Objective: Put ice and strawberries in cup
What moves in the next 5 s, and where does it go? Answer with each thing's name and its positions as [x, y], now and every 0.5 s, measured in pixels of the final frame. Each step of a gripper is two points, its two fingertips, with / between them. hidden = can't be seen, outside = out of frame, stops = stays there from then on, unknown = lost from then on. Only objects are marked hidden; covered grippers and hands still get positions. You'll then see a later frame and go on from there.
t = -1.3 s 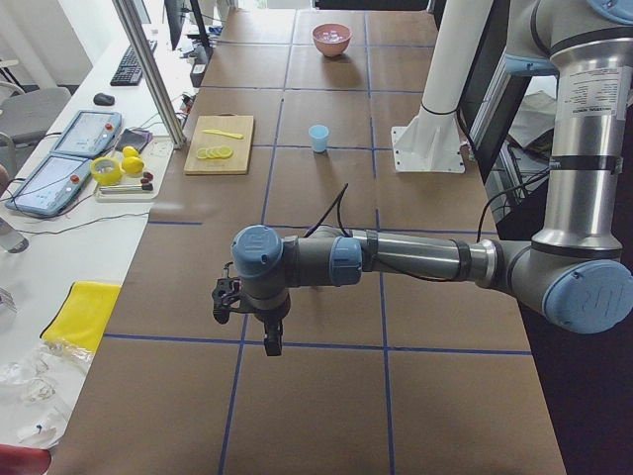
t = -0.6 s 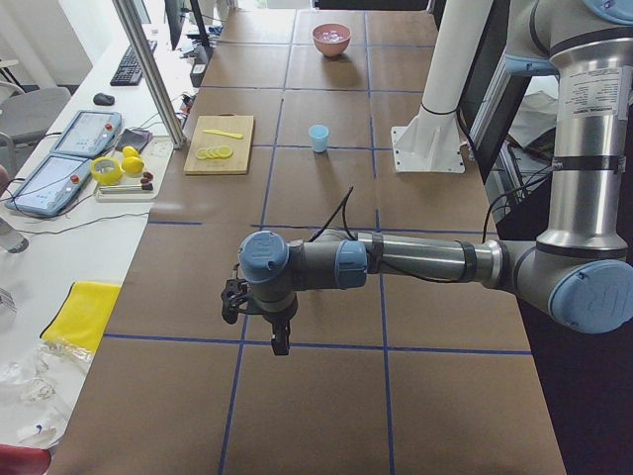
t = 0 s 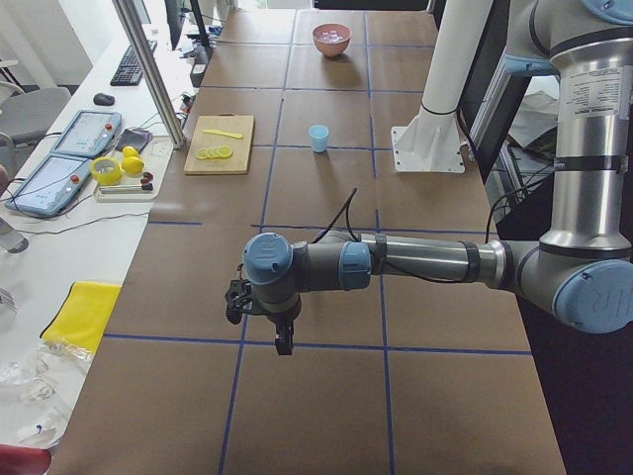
robot's left gripper: [289, 347]/[291, 310] [292, 347]/[294, 311] [291, 338]/[293, 301] [289, 332]/[292, 295] [289, 328]/[292, 291] [292, 324]/[296, 288] [292, 324]/[296, 288] [292, 323]/[296, 287] stops
robot's right gripper: [318, 6]/outside [316, 12]/[318, 6] [323, 24]/[330, 18] [327, 33]/[337, 26] [332, 35]/[342, 29] [333, 37]/[342, 31] [333, 39]/[342, 33] stops

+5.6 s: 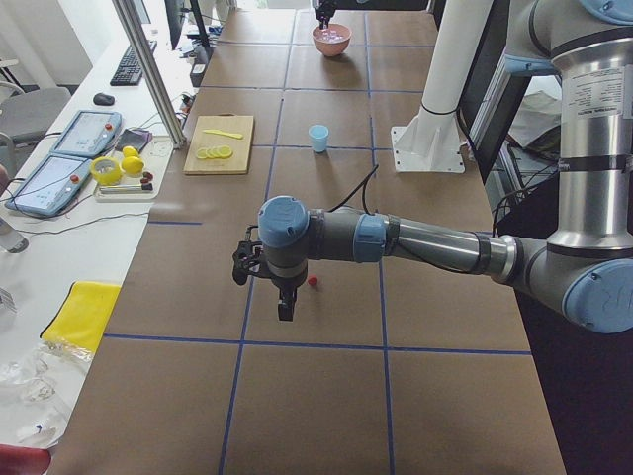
clear ice cube: [324, 27] [321, 56] [318, 86] [316, 102] hidden hidden hidden hidden hidden hidden hidden
robot's right gripper: [322, 28]/[326, 27] [313, 46]/[317, 45] [313, 83]/[317, 81] [313, 113]/[318, 111] [313, 122]/[318, 120] [310, 125]/[318, 121] [305, 110]/[317, 105] [303, 65]/[316, 59] [314, 34]/[322, 27] [329, 22]/[329, 13] [335, 23]/[331, 14]

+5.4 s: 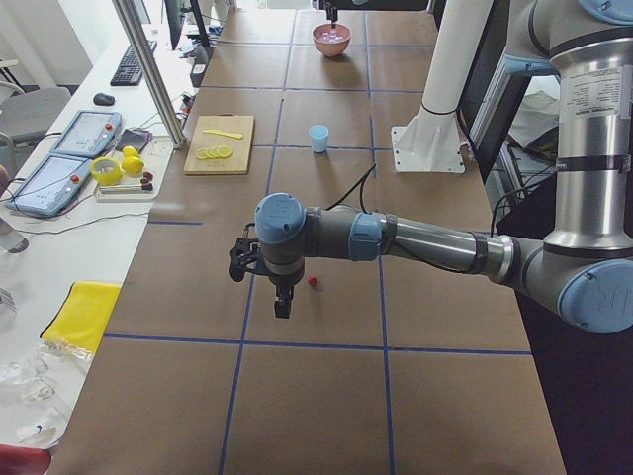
robot's right gripper: [335, 27]/[330, 18] [333, 27]/[329, 20] [334, 30]/[331, 23] [336, 33]/[333, 27] [336, 35]/[334, 30] [336, 35]/[334, 31] [336, 34]/[335, 32] [336, 34]/[335, 32] [337, 27]/[336, 25] [331, 24]/[330, 23] [316, 36]/[317, 34]

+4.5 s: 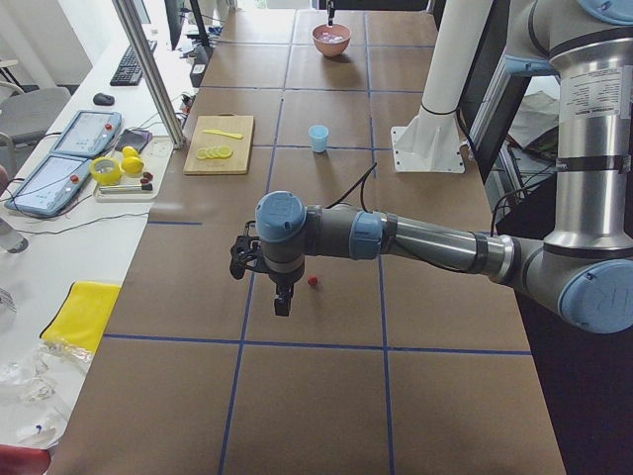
robot's right gripper: [330, 24]/[330, 23] [316, 36]/[316, 35] [312, 63]/[313, 62] [317, 89]/[319, 87] [318, 111]/[320, 109] [316, 126]/[318, 123] [313, 129]/[318, 123] [306, 111]/[314, 102] [303, 69]/[309, 61] [313, 38]/[314, 29] [318, 29]/[318, 20]

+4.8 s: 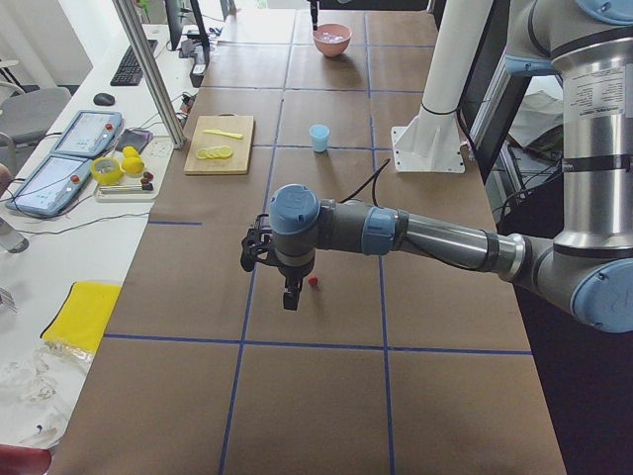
robot's right gripper: [315, 29]/[315, 20] [322, 29]/[322, 21] [325, 31]/[326, 23] [326, 35]/[327, 27] [327, 37]/[328, 29] [328, 37]/[328, 34] [327, 36]/[328, 34] [327, 26]/[327, 24] [321, 32]/[321, 30] [320, 67]/[321, 66] [316, 103]/[319, 101]

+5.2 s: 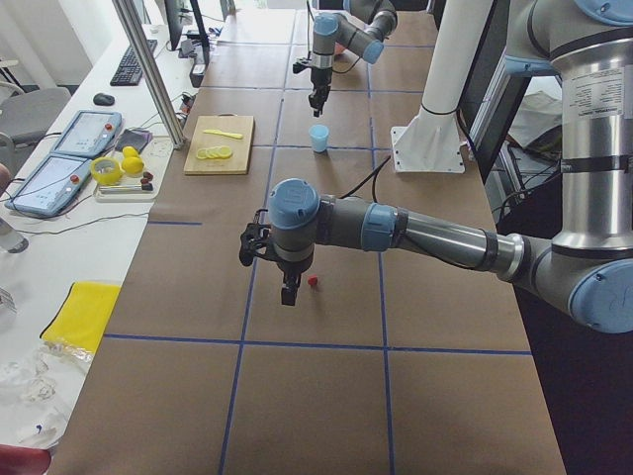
robot's left gripper: [291, 299]/[298, 265] [292, 298]/[299, 264] [297, 286]/[304, 255] [302, 281]/[309, 252] [303, 281]/[311, 255] [305, 292]/[310, 267] [312, 291]/[316, 267] [314, 293]/[318, 271] [315, 282]/[316, 273] [316, 224]/[317, 216] [329, 157]/[329, 150]
robot's right gripper: [315, 114]/[317, 112] [316, 124]/[319, 122] [313, 127]/[321, 120] [310, 123]/[320, 115] [303, 76]/[315, 70] [305, 38]/[314, 33] [307, 34]/[314, 28] stops

